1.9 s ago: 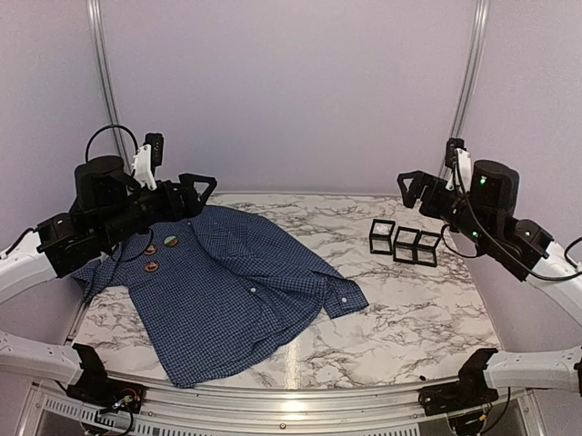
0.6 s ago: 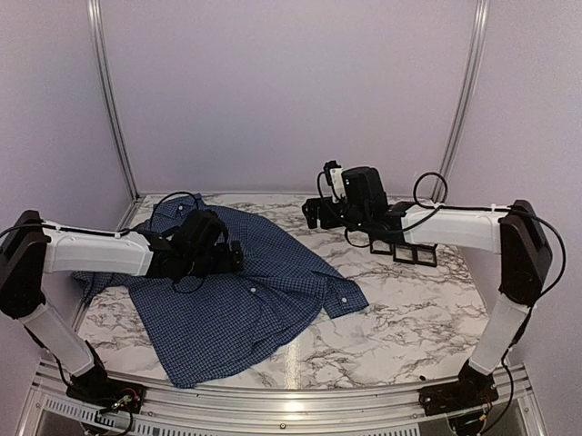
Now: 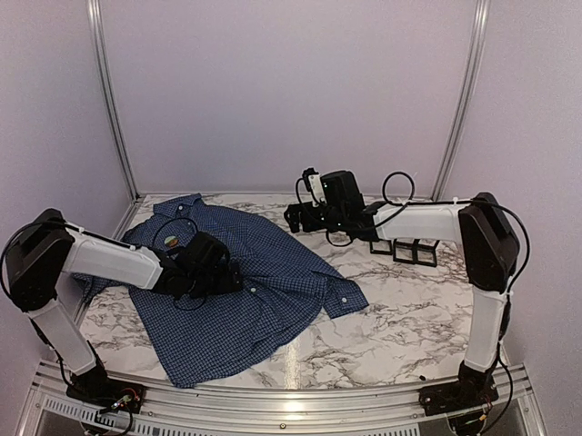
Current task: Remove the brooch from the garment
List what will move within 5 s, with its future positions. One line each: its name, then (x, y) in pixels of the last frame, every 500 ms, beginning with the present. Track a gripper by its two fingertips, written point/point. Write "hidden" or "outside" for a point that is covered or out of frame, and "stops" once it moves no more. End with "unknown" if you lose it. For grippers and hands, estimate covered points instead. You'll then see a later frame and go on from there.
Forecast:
robot's left gripper: (209, 285)/(241, 279) (199, 301)/(231, 293) (181, 311)/(213, 301) (188, 276)/(221, 266) (193, 285)/(225, 279) (187, 293)/(219, 286) (187, 295)/(219, 288) (187, 297)/(218, 290) stops
robot's right gripper: (285, 216)/(315, 210) (285, 219)/(315, 213) (281, 218)/(312, 211) (273, 219)/(303, 212) (267, 230)/(296, 221) (264, 244)/(289, 235) (275, 242)/(289, 237) (285, 226)/(285, 226) (274, 229)/(296, 224) (275, 236)/(292, 232) (283, 234)/(283, 234)

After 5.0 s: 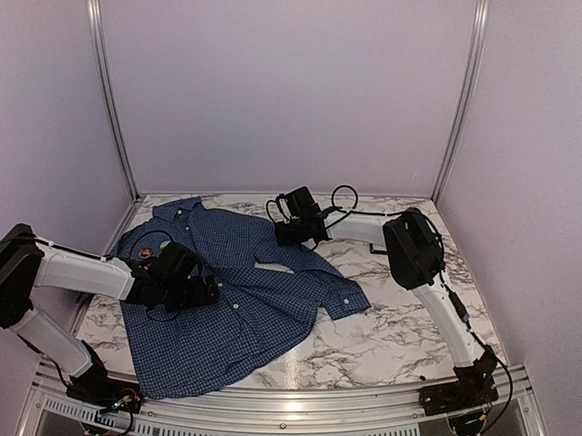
blue checked shirt: (212, 294) (219, 291) (233, 290) (246, 292) (248, 299) (251, 303) (251, 303) (251, 303) (251, 303) (252, 306) (254, 311)
round green brooch with white back: (166, 245) (168, 246) hidden (195, 247) (195, 250) (198, 253) (198, 253) (198, 253) (198, 253) (198, 256) (199, 261)
round orange brooch: (145, 253) (146, 253) (158, 252) (171, 252) (171, 254) (174, 258) hidden (174, 258) hidden (176, 262) (177, 265)
round red brooch: hidden hidden hidden (166, 270) (167, 272) (169, 276) (169, 276) (169, 276) (169, 276) (170, 280) (172, 286)
robot's left gripper: (186, 300)/(218, 293) (189, 301)/(221, 295) (204, 304)/(236, 300) (212, 311)/(245, 310) (210, 323)/(243, 323) (204, 324)/(238, 325) (166, 266)/(199, 256) (152, 262)/(181, 249) (154, 273)/(181, 259) (150, 282)/(177, 266) (154, 296)/(181, 278)
robot's right gripper: (283, 235)/(283, 235) (288, 203)/(288, 203) (316, 197)/(316, 197) (318, 196)/(318, 196) (314, 226)/(314, 226) (310, 226)/(324, 227) (264, 215)/(286, 213) (215, 243)/(235, 236) (215, 264)/(236, 252) (223, 276)/(243, 264) (230, 290)/(251, 278)

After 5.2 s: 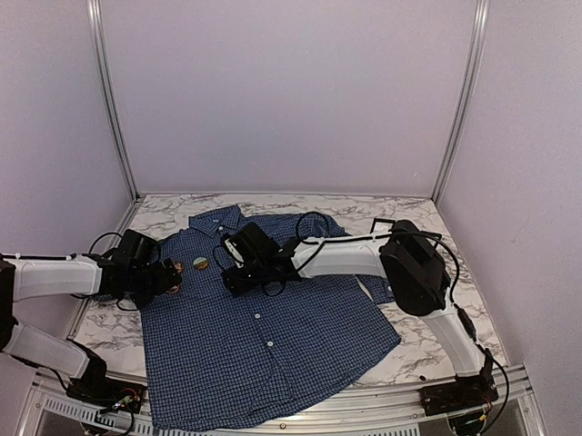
round orange brooch: (177, 267) (176, 268) (176, 268) (178, 267) (182, 269) (186, 273) (186, 277) stops
robot's left gripper: (153, 294)/(179, 276) (159, 267)/(186, 249) (163, 266)/(191, 250) (164, 267)/(192, 251) (168, 267)/(195, 250) (181, 262)/(196, 250) (191, 271)/(202, 264) stops
robot's right gripper: (226, 285)/(247, 273) (207, 269)/(229, 257) (212, 275)/(230, 262) (218, 272)/(219, 272) (219, 270)/(220, 269) (214, 261)/(214, 261) (210, 267)/(210, 267) stops

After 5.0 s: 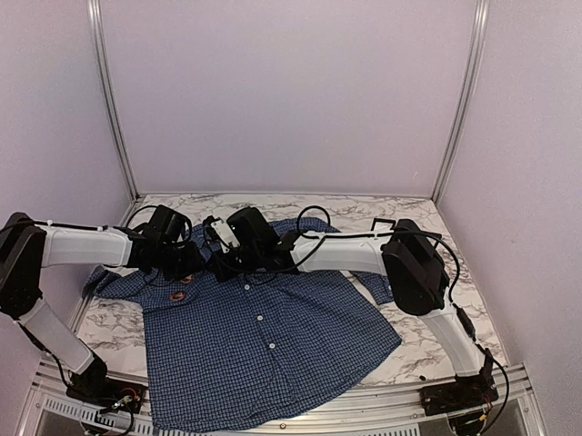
round green brooch with white back: hidden hidden hidden hidden (203, 264) (212, 266) (217, 269) (220, 269) (224, 269) (222, 265) (218, 260)
round red brooch: (177, 296) (177, 296) (178, 296) (178, 296) (180, 296) (187, 299) (191, 302) (192, 303) (194, 304) (194, 302) (195, 299)
robot's left gripper: (194, 269)/(205, 264) (194, 269)/(201, 266) (198, 267)/(200, 266) (198, 259)/(198, 259) (201, 261)/(201, 261) (210, 263)/(211, 263) (216, 266)/(216, 266) (219, 268)/(219, 268) (221, 267)/(221, 267) (219, 263)/(220, 263) (214, 259)/(214, 259)
robot's right gripper: (207, 268)/(207, 268) (207, 268)/(207, 268) (207, 268)/(207, 268) (214, 273)/(214, 273) (221, 273)/(222, 273) (222, 272)/(230, 266) (229, 268)/(233, 262) (229, 271)/(230, 265) (230, 278)/(230, 273) (229, 276)/(231, 272) (223, 270)/(232, 265)

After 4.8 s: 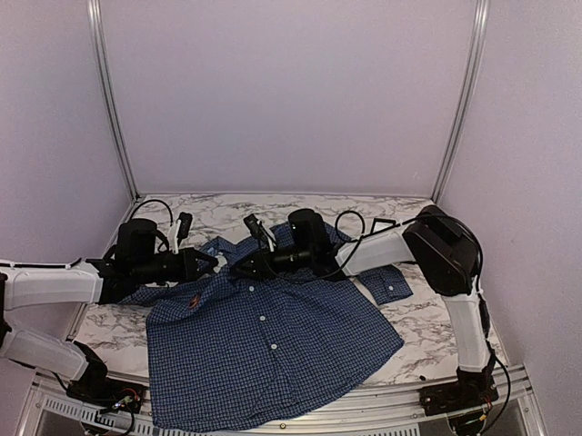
round green brooch with white back: (219, 263) (217, 257) (214, 258) (218, 263) (221, 268) (220, 272) (218, 274) (212, 272) (210, 264) stops
round red brooch: (194, 302) (195, 295) (198, 293) (204, 294) (208, 295) (209, 296) (209, 297) (206, 299) stops
robot's left gripper: (216, 262)/(216, 262) (213, 256)/(213, 255) (210, 257)/(211, 257) (201, 254)/(209, 249) (202, 261)/(211, 257) (212, 264)/(220, 261) (217, 267)/(217, 267) (206, 265)/(206, 264) (206, 259)/(206, 259) stops
robot's right gripper: (231, 271)/(237, 267) (217, 271)/(229, 266) (224, 267)/(225, 267) (231, 271)/(232, 271) (233, 273)/(233, 273) (232, 272)/(232, 272) (231, 274)/(231, 274) (221, 276)/(221, 276) (220, 277)/(222, 275) (222, 273)/(235, 265) (222, 259)/(231, 262)

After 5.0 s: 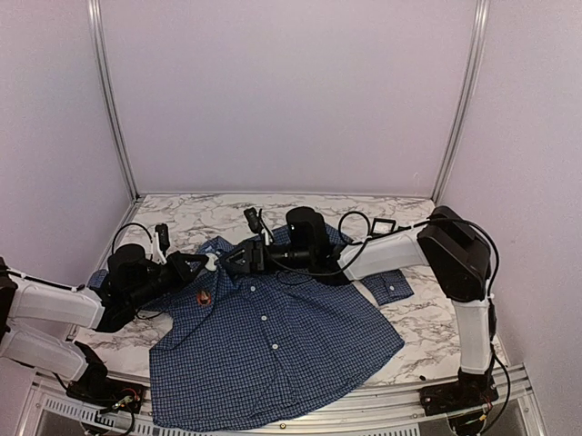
robot's left gripper: (206, 258)/(206, 258) (207, 256)/(207, 255) (211, 256)/(211, 256) (212, 256)/(212, 256) (214, 258)/(214, 257) (215, 259)/(215, 259) (216, 258)/(216, 257) (218, 258)/(218, 258) (218, 261)/(218, 261) stops

